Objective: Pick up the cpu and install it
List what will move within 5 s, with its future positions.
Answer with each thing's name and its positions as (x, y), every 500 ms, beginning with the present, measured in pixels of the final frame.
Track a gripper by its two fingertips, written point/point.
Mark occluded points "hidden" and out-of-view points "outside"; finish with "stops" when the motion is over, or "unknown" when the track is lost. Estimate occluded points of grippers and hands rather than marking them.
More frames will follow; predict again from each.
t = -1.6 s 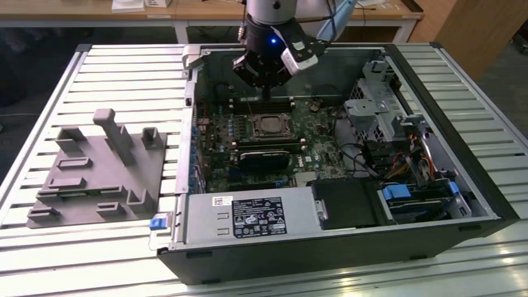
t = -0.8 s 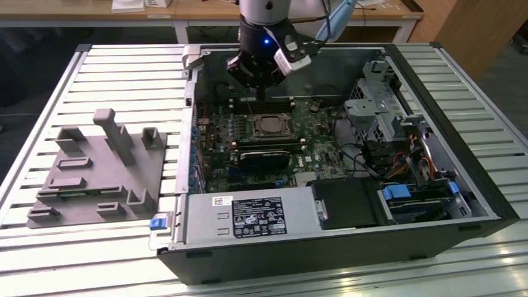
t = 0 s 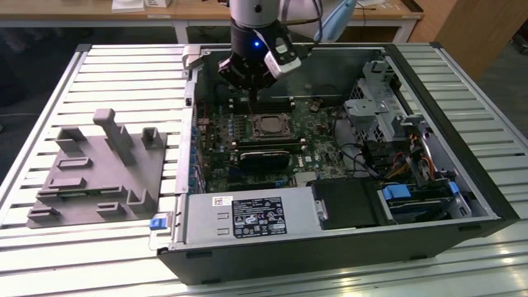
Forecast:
gripper: (253, 105)/(253, 105) (250, 106)/(250, 106) (248, 106)/(247, 106) (246, 106)/(246, 106) (245, 105)/(244, 105) (244, 105)/(244, 105) (243, 105)/(243, 105) (243, 103)/(242, 103) (242, 102)/(242, 102) (244, 101)/(244, 101) (248, 101)/(248, 101)

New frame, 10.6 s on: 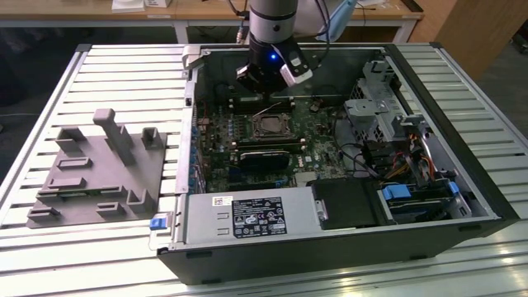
gripper: (265, 106)/(265, 106) (266, 107)/(266, 107) (267, 107)/(267, 107) (268, 107)/(268, 107) (269, 107)/(268, 107) (270, 107)/(270, 107) (271, 107)/(271, 107) (273, 108)/(273, 108) stops

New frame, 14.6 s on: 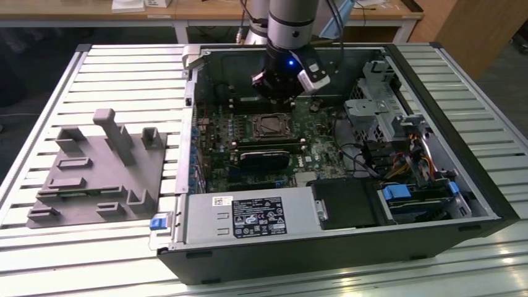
gripper: (278, 113)/(278, 113) (279, 115)/(278, 115) (279, 114)/(279, 114) (279, 114)/(279, 114) (280, 117)/(280, 117) (281, 120)/(281, 120) (281, 122)/(280, 122) (281, 125)/(281, 125) (281, 128)/(281, 128) (282, 131)/(282, 131) (280, 132)/(279, 132)

